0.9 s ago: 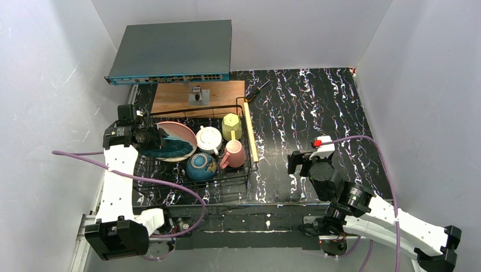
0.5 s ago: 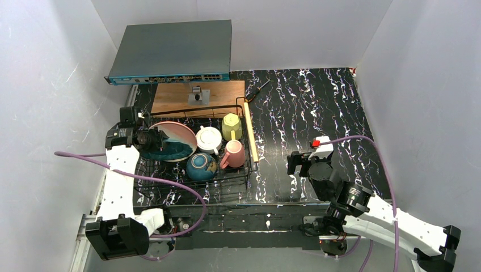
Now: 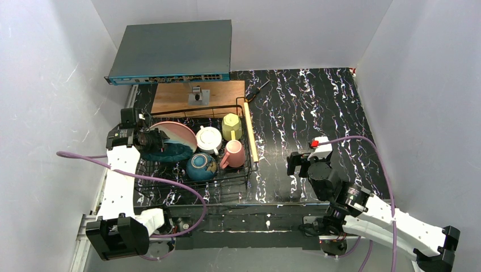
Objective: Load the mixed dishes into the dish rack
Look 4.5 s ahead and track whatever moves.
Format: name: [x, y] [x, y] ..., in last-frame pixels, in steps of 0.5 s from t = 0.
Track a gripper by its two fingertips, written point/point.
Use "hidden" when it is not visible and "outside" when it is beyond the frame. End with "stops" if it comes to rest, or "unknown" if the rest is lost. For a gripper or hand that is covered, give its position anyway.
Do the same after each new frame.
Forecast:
left gripper: [168, 137]/[162, 150] [165, 128]/[159, 148] [164, 123]/[158, 145] [164, 118]/[156, 142] [165, 116]/[156, 142] [168, 116]/[156, 142] [172, 117]/[160, 140] [198, 101]/[181, 119] [171, 101]/[187, 118] [162, 102]/[186, 119]
right gripper: [290, 174]/[302, 177] [290, 174]/[302, 177] [289, 174]/[302, 177] [289, 174]/[301, 177] [288, 174]/[300, 176] [287, 174]/[299, 176] [288, 173]/[300, 175] [304, 150]/[319, 154] [322, 143]/[339, 149] [338, 146]/[356, 153]

